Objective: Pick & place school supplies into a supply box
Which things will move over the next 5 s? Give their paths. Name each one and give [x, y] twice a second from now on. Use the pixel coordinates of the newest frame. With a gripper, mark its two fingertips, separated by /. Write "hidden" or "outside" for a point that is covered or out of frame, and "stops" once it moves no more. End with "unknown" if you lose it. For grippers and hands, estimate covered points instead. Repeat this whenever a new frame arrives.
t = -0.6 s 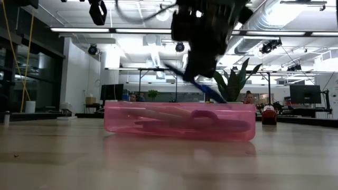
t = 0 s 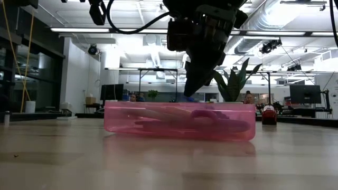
blue pen: [208, 109] [208, 113] [208, 118] [208, 122] stops
robot's left gripper: outside outside outside outside outside outside [85, 19]/[85, 19] [85, 42]/[85, 42] stops
robot's right gripper: [189, 91]/[188, 94] [212, 77]/[209, 85] outside/[203, 12] outside outside outside outside outside outside outside [269, 22]/[269, 22]

